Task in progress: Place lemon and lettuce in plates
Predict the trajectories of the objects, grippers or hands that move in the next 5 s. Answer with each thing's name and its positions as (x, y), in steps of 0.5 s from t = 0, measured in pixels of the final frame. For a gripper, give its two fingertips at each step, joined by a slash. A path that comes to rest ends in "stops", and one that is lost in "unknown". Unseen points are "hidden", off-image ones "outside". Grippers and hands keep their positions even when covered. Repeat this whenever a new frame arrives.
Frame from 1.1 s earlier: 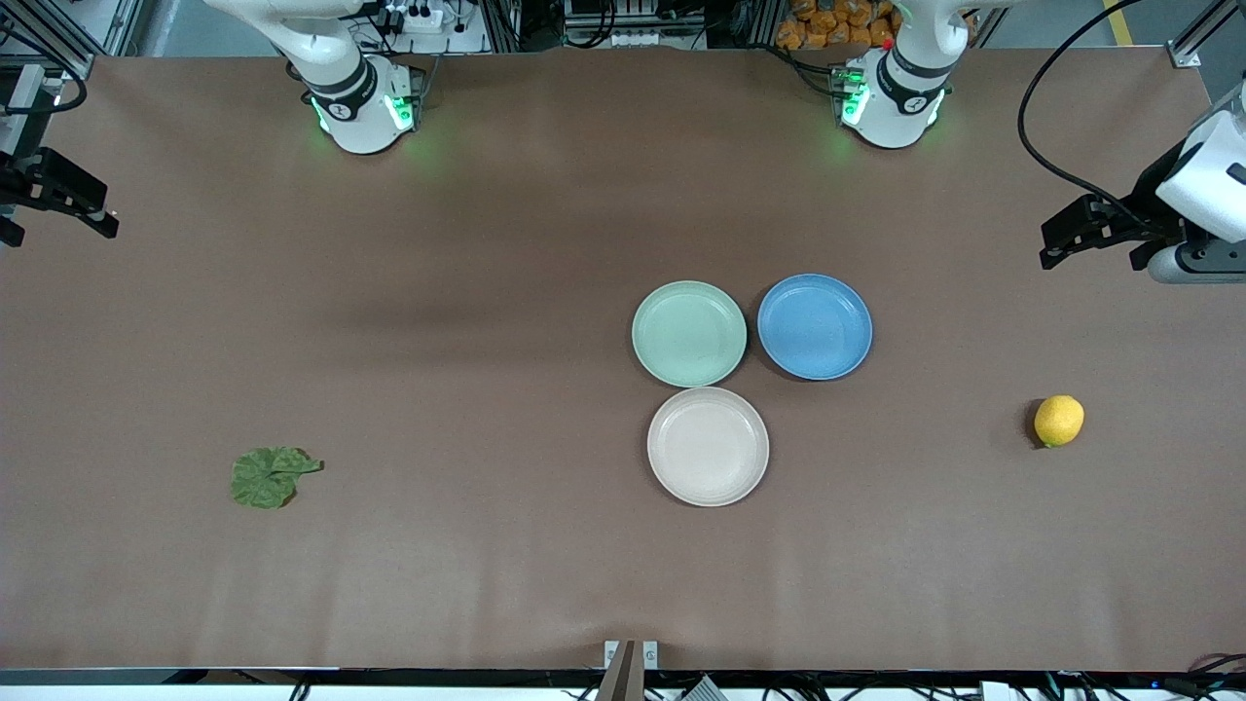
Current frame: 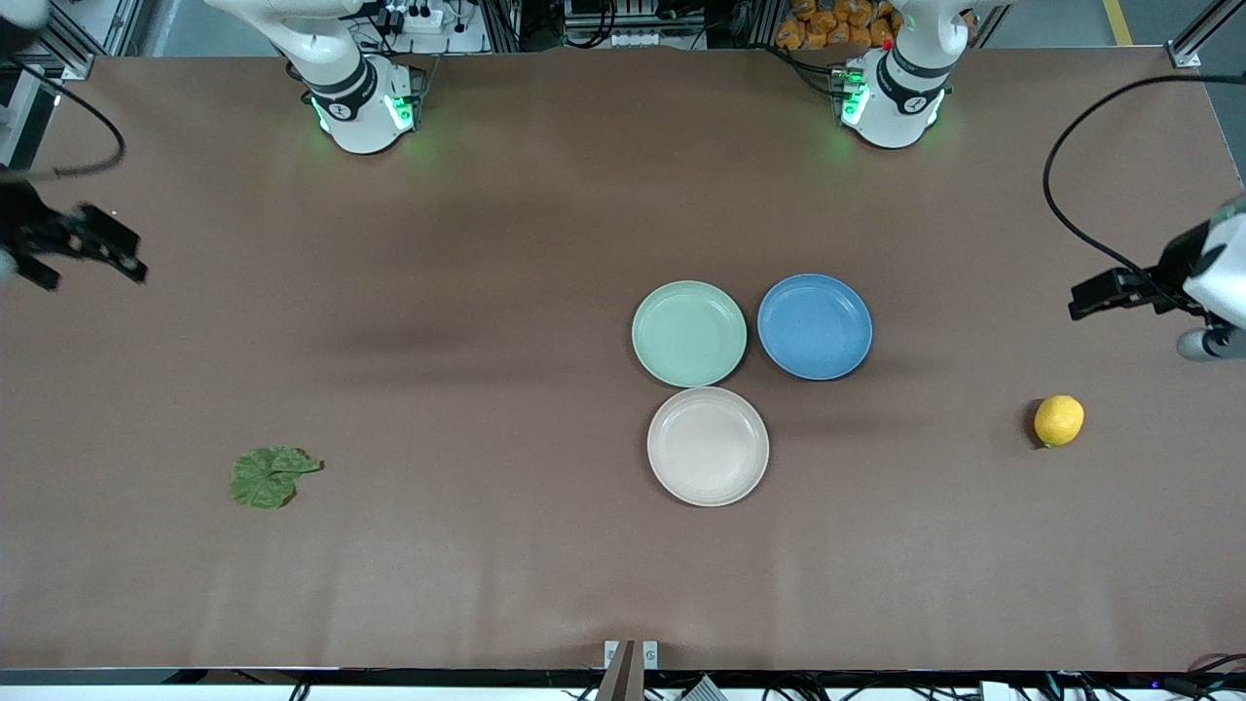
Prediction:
yellow lemon: (1057, 421) (1057, 421) (1057, 421) (1057, 421) (1057, 421) (1057, 421) (1053, 424) (1039, 437) (1002, 451) (953, 459) (892, 458)
green lettuce leaf: (273, 477) (273, 477) (273, 477) (273, 477) (273, 477) (273, 477) (273, 477) (273, 477) (270, 484) (257, 492) (297, 505)
robot's left gripper: (1073, 313)/(1149, 307) (1092, 370)/(1164, 360) (1083, 401)/(1149, 400) (1048, 417)/(1110, 425) (1043, 412)/(1101, 423) (1033, 409)/(1090, 422) (1041, 416)/(1082, 427) (1018, 435)/(1060, 445) (979, 453)/(1021, 459) (931, 465)/(971, 460) (879, 465)/(917, 450)
robot's right gripper: (57, 287)/(137, 280) (171, 364)/(232, 361) (197, 391)/(253, 391) (206, 421)/(260, 420) (226, 451)/(277, 453) (239, 463)/(287, 467) (243, 466)/(289, 469) (255, 464)/(296, 467) (274, 474)/(279, 474) (251, 480)/(253, 480) (289, 503)/(292, 504)

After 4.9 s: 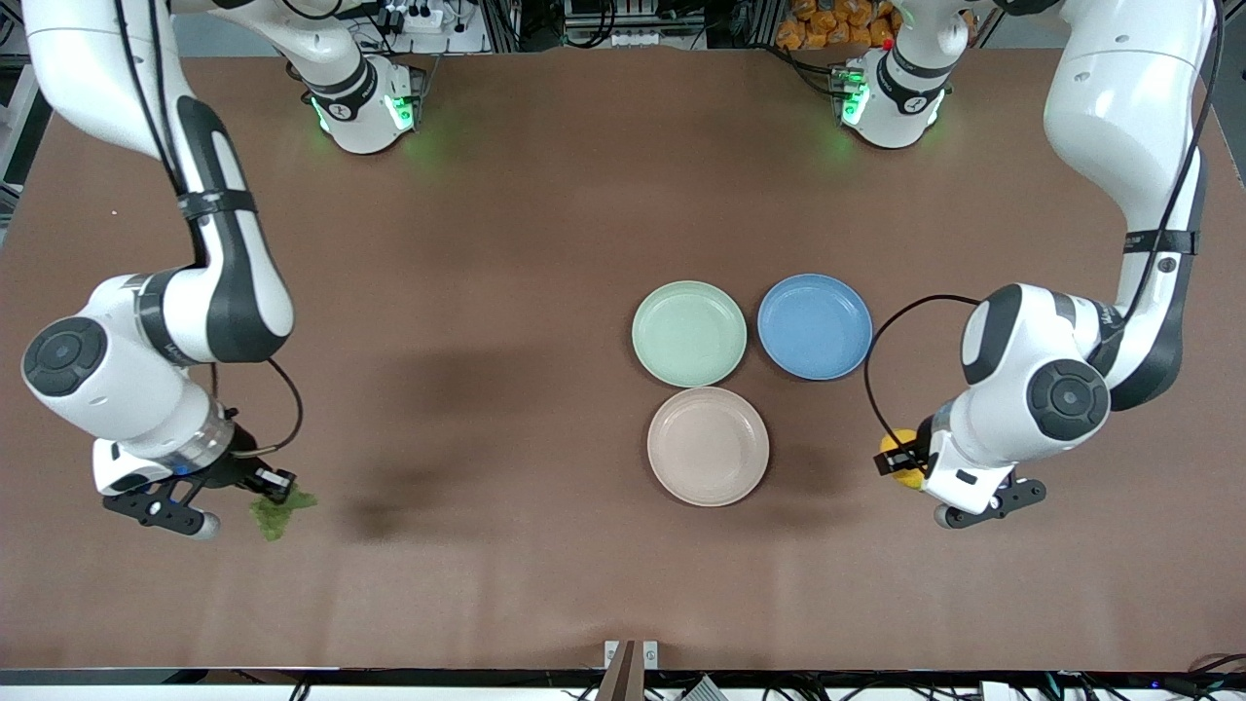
yellow lemon: (903, 458) (832, 460) (763, 459) (705, 448) (673, 454) stops
green lettuce leaf: (278, 510) (393, 478) (507, 439) (620, 373) (712, 321) (699, 320) stops
robot's left gripper: (888, 465)/(926, 452) (815, 460)/(851, 440) (743, 472)/(776, 455) (685, 451)/(722, 436) (737, 492)/(783, 467) (897, 521)/(936, 480) (960, 471)/(989, 423) (919, 395)/(957, 354) (961, 358)/(1021, 336) (993, 310)/(1068, 298) (1004, 244)/(1086, 238)
robot's right gripper: (276, 500)/(278, 500) (372, 487)/(375, 488) (508, 427)/(511, 428) (621, 355)/(624, 356) (723, 302)/(726, 303) (707, 303)/(710, 304) (671, 307)/(709, 318) (498, 304)/(560, 316) (201, 285)/(267, 294) (5, 283)/(84, 282) outside/(74, 264)

